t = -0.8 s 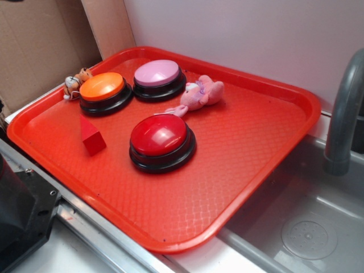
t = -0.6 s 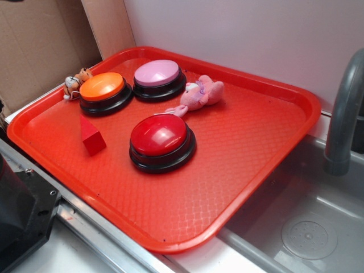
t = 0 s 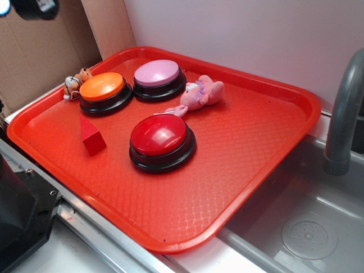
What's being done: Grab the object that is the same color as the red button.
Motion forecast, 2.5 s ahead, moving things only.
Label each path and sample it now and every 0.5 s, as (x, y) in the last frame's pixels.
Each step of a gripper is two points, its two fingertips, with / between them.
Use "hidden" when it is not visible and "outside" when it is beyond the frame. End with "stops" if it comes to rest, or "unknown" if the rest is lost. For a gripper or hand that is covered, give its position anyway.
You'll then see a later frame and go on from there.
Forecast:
red triangular block: (92, 136) (92, 136) (92, 136) (93, 136) (96, 135) (88, 130)
robot's right gripper: (0, 5)/(39, 7) (23, 61)/(73, 49) (56, 100)/(101, 85) (72, 132)/(113, 118) (84, 138)/(111, 129) (81, 117)/(105, 111)

